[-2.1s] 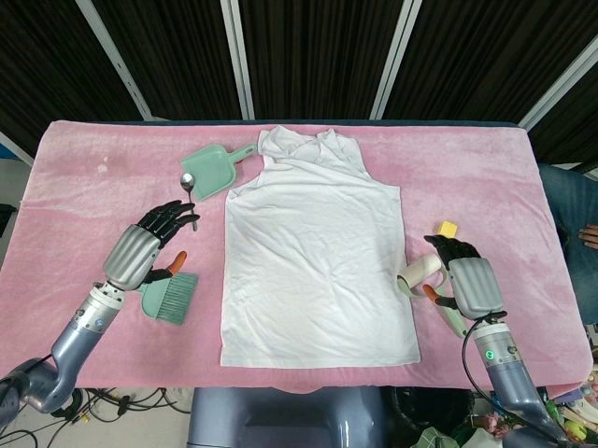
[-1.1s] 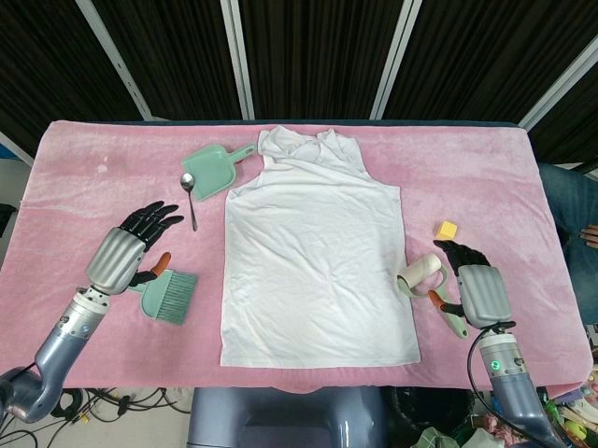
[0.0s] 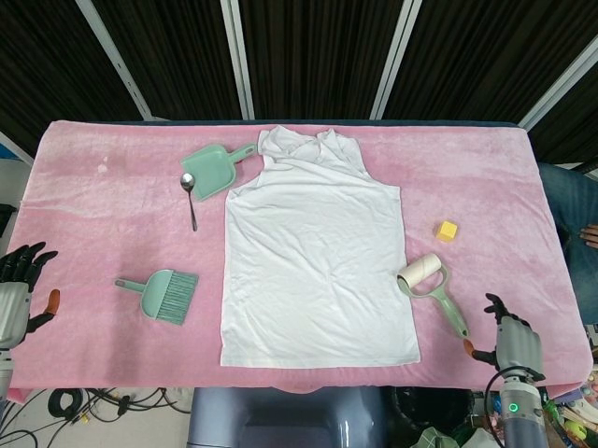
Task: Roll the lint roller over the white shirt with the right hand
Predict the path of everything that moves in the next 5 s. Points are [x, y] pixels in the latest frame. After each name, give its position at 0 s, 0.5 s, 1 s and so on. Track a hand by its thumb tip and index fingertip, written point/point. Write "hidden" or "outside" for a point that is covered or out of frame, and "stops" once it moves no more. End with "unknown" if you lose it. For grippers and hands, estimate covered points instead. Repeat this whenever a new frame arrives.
green lint roller: [433, 289] [433, 289] [433, 289] [433, 289] [433, 289] [433, 288] [435, 284] [425, 280] [398, 278] [370, 287] [352, 289]
left robot hand: [56, 290]/[58, 253] [50, 292]/[50, 253] [49, 291]/[50, 253] [49, 291]/[49, 253] stops
right robot hand: [464, 340]/[485, 310] [442, 328]/[462, 305] [439, 319]/[458, 304] [439, 314]/[457, 304] [437, 310]/[452, 303] [436, 307]/[451, 302] [438, 303]/[451, 298] [432, 298]/[444, 292] [412, 296]/[421, 286] [388, 298]/[393, 285] [370, 300]/[374, 286]

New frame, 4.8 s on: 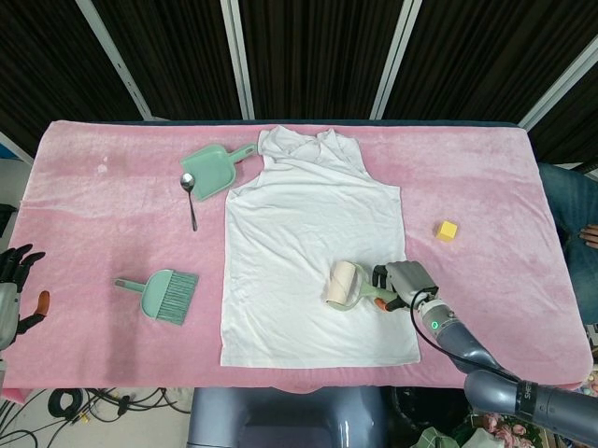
green lint roller: [358, 289] [343, 288] [314, 288] [308, 288] [320, 287] [350, 286] [375, 287] [357, 286] [325, 287] [308, 287] [332, 289]
right robot hand: [377, 300]/[380, 287] [361, 300]/[363, 286] [333, 299]/[334, 284] [331, 297]/[328, 282] [345, 295]/[341, 280] [374, 295]/[369, 280] [398, 297]/[392, 282] [378, 295]/[373, 280] [349, 296]/[340, 281] [332, 298]/[322, 282] [356, 298]/[346, 282]

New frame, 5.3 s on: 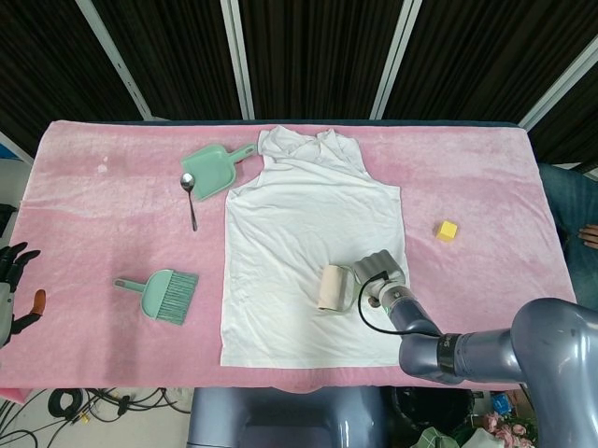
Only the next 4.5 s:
green lint roller: [347, 289] [373, 287] [387, 280] [423, 272] [448, 273] [454, 276] [455, 278] [456, 283] stops
right robot hand: [370, 299]/[361, 283] [397, 298]/[388, 282] [410, 292]/[403, 275] [447, 286]/[443, 270] [470, 288]/[467, 271] [472, 291]/[471, 275] [476, 292]/[473, 270] [482, 290]/[474, 254] [486, 299]/[481, 245] [492, 329]/[496, 269]

